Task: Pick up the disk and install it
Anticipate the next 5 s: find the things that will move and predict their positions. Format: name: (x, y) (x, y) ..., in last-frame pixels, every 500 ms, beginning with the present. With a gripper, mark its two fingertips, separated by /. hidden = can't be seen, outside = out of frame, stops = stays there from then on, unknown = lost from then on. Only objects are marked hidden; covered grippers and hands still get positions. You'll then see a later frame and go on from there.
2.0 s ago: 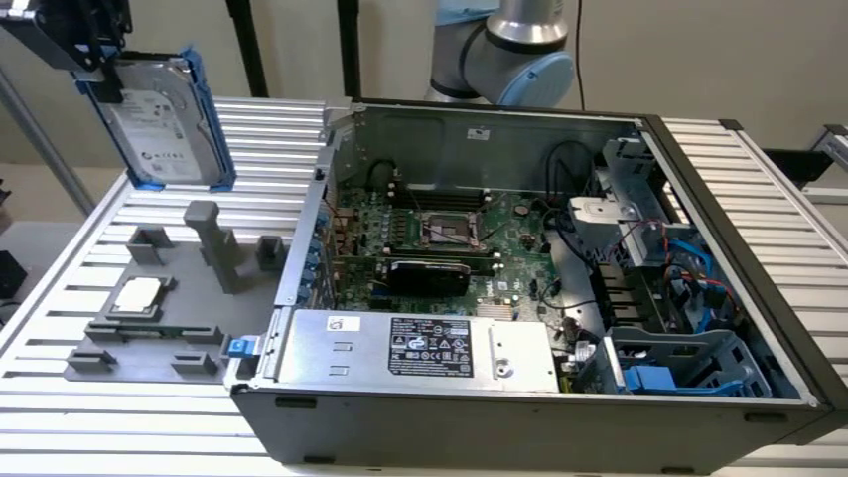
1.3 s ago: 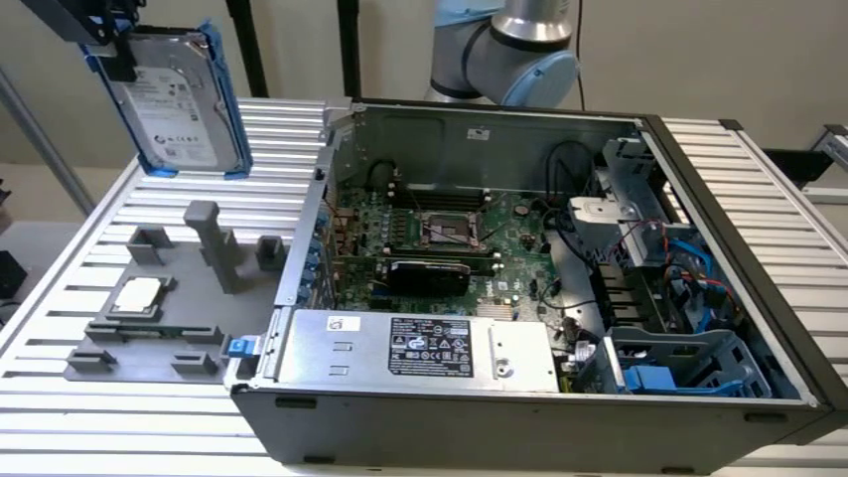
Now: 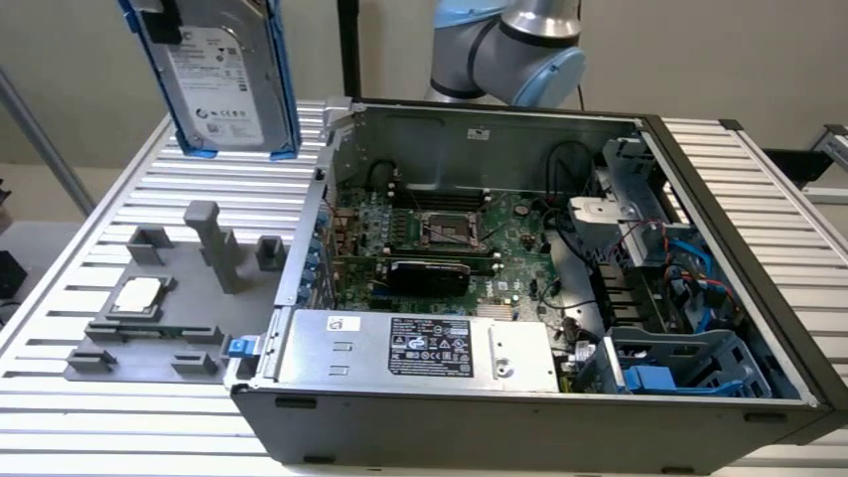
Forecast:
hard drive in blue caddy: (212, 70) (234, 71) (256, 76) (278, 82) (303, 92) (329, 102) (354, 111) (379, 121) (412, 133) (445, 142) (483, 151)
gripper: (177, 35)/(177, 35) (200, 35)/(200, 35) (225, 41)/(225, 41) (246, 49)/(246, 49) (268, 58)/(268, 58) (291, 67)/(291, 67) (319, 78)/(319, 78) (344, 88)/(344, 88) (370, 99)/(370, 99) (404, 108)/(404, 108) (440, 116)/(440, 116)

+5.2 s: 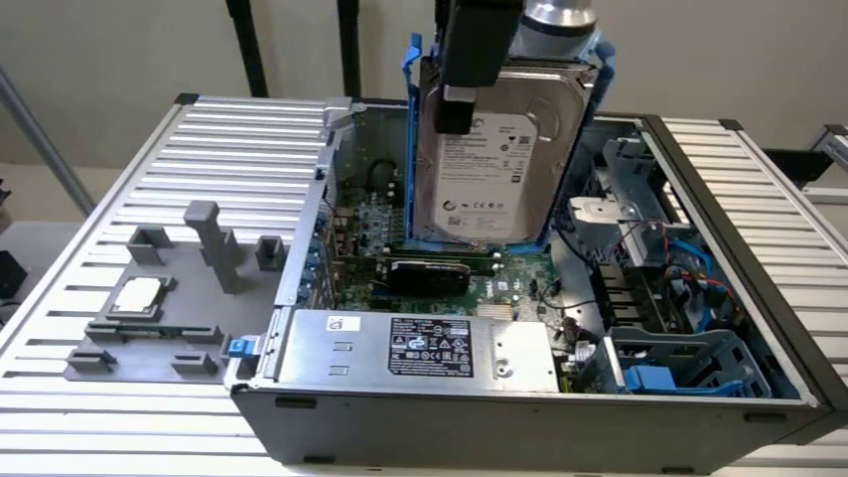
hard drive in blue caddy: (498, 155) (534, 163) (570, 170) (606, 180) (643, 193) (678, 209) (709, 229) (738, 250) (766, 269) (776, 271) (782, 273)
gripper: (454, 119)/(454, 119) (490, 127)/(490, 127) (527, 135)/(527, 135) (565, 145)/(565, 145) (603, 161)/(603, 161) (638, 179)/(638, 179) (674, 199)/(674, 199) (709, 220)/(709, 220) (742, 239)/(742, 239) (758, 242)/(758, 242) (757, 242)/(757, 242)

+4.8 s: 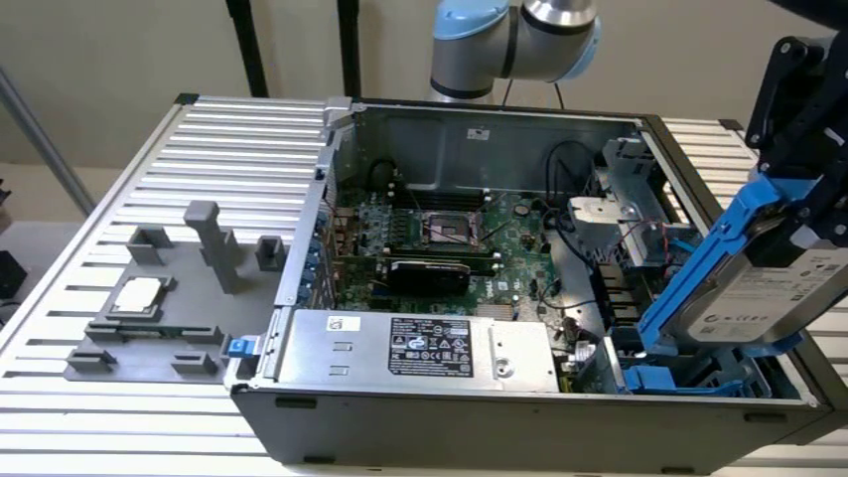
hard drive in blue caddy: (782, 273) (781, 273) (781, 273) (772, 277) (763, 282) (757, 286) (751, 286) (747, 287) (744, 288) (741, 290) (737, 290)
gripper: (758, 242)/(758, 242) (757, 242)/(757, 242) (756, 243)/(756, 243) (747, 248)/(747, 248) (737, 255)/(737, 255) (730, 259)/(730, 259) (725, 259)/(725, 259) (721, 261)/(721, 261) (719, 263)/(719, 263) (715, 265)/(715, 265) (710, 266)/(710, 266)

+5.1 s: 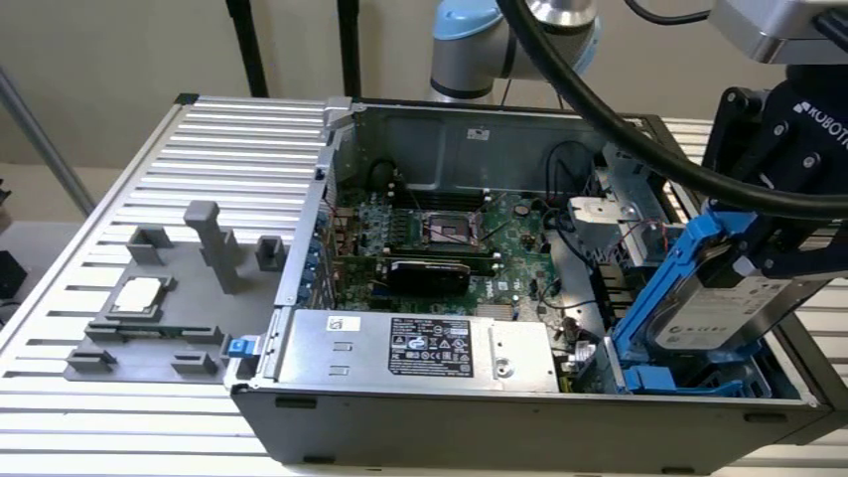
hard drive in blue caddy: (737, 290) (741, 284) (747, 274) (756, 275) (765, 276) (774, 277) (783, 278) (779, 281) (773, 285) (767, 288) (764, 292)
gripper: (710, 266)/(710, 266) (711, 262)/(711, 262) (722, 249)/(722, 249) (726, 247)/(726, 247) (749, 226)/(749, 226) (758, 233)/(758, 233) (764, 249)/(764, 249) (755, 260)/(755, 260) (745, 266)/(745, 266) (743, 263)/(743, 263) (737, 266)/(737, 266)

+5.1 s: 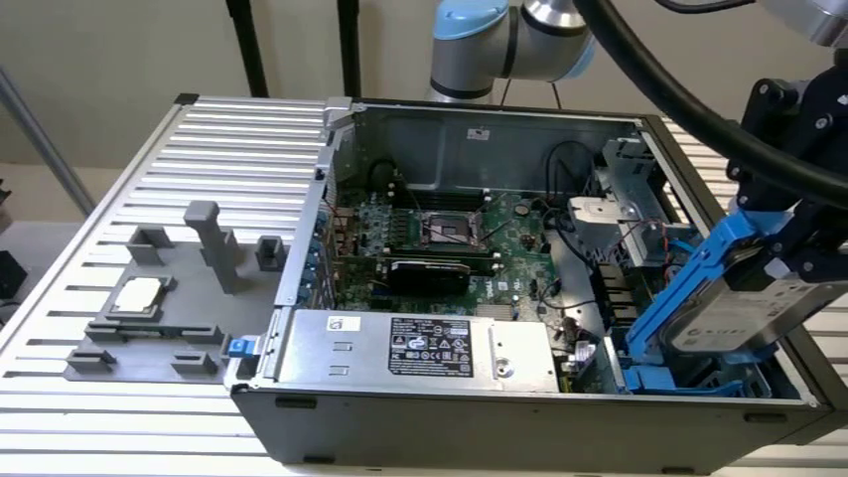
gripper: (736, 267)/(736, 267) (741, 261)/(741, 261) (747, 255)/(747, 255) (739, 262)/(739, 262) (735, 265)/(735, 265) (732, 263)/(732, 263) (730, 264)/(730, 264) (726, 269)/(726, 269) (725, 271)/(725, 271) (734, 260)/(734, 260) (749, 242)/(749, 242)

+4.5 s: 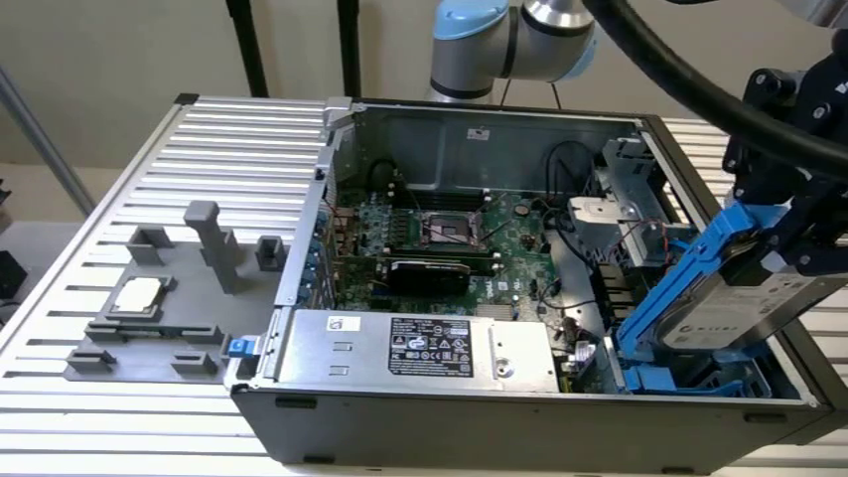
hard drive in blue caddy: (754, 288) (761, 285) (767, 283) (774, 281) (780, 279) (776, 284) (767, 282) (755, 269) (748, 261) (745, 253) (751, 247)
gripper: (734, 260)/(734, 260) (749, 242)/(749, 242) (752, 237)/(752, 237) (767, 243)/(767, 243) (760, 252)/(760, 252) (752, 260)/(752, 260) (744, 255)/(744, 255) (733, 241)/(733, 241) (726, 229)/(726, 229) (721, 236)/(721, 236) (728, 227)/(728, 227)

